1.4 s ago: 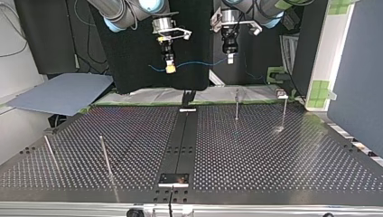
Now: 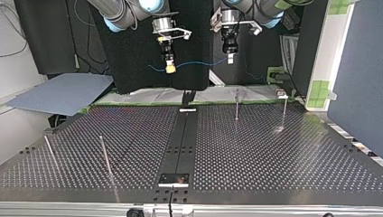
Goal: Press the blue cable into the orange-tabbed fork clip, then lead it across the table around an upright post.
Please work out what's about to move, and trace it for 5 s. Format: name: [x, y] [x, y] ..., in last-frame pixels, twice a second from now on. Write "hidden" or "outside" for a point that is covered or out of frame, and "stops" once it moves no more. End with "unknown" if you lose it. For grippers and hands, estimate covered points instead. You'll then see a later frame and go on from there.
robot's right gripper: [171, 69] [171, 69] [171, 69] [171, 69] [171, 69] [171, 69] [171, 69] [171, 69] [180, 65] [179, 63] [173, 74]

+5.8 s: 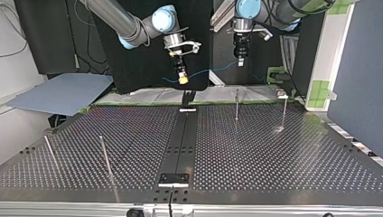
blue cable: [206, 70] [209, 74] [211, 79] [209, 84] [209, 86] [209, 88] [209, 91] [209, 93] [209, 97] [208, 103] [209, 104]
robot's left gripper: [241, 65] [249, 76] [250, 79] [249, 84] [251, 89] [251, 92] [252, 96] [253, 101] stops
robot's right gripper: [184, 80] [187, 82] [187, 83] [183, 89] [182, 89] [179, 90] [176, 92] [174, 97] [170, 105] [168, 110] [169, 110]

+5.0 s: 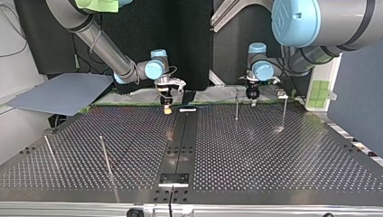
robot's left gripper: [252, 103] [248, 86] [246, 83] [244, 84] [241, 84] [240, 85] [239, 85] [238, 85] [232, 84] [226, 91] [227, 99]

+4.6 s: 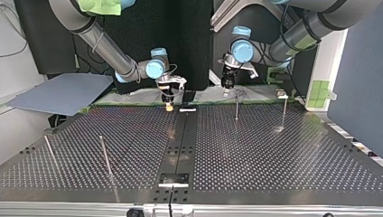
blue cable: [209, 104] [209, 104] [209, 104] [209, 104] [209, 104] [208, 104] [205, 105] [197, 108] [191, 114] [187, 123] [180, 135]
robot's left gripper: [225, 93] [227, 98] [226, 102] [226, 103] [227, 103] [227, 104] [223, 107] [218, 109] [215, 114] [214, 128] [215, 139]
robot's right gripper: [170, 107] [170, 106] [170, 106] [170, 106] [171, 106] [170, 106] [170, 107] [169, 114] [167, 118] [161, 130] [151, 143]

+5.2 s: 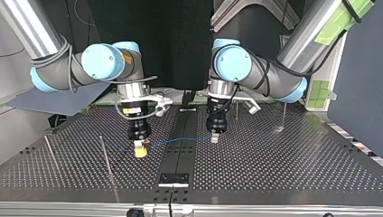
blue cable: [177, 139] [166, 145] [154, 150] [139, 149] [123, 151] [112, 153] [102, 156] [92, 159] [90, 156] [98, 152] [106, 150]
robot's left gripper: [215, 141] [211, 152] [198, 165] [179, 161] [163, 164] [147, 171] [138, 167] [133, 165] [135, 157] [139, 157] [144, 152]
robot's right gripper: [143, 149] [122, 156] [115, 151] [102, 155] [86, 158] [72, 160] [60, 160] [53, 159] [49, 158] [62, 151] [72, 144]

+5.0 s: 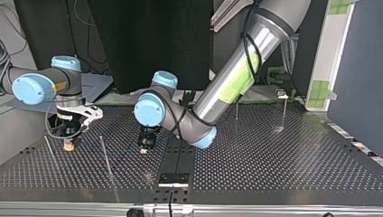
robot's left gripper: [144, 152] [147, 149] [148, 149] [151, 148] [154, 148] [156, 149] [157, 150] [158, 150] [162, 148] [166, 144] [166, 143]
robot's right gripper: [72, 144] [84, 133] [95, 121] [103, 111] [106, 105] [108, 100] [106, 94] [106, 86] [103, 88] [104, 84] [104, 84]

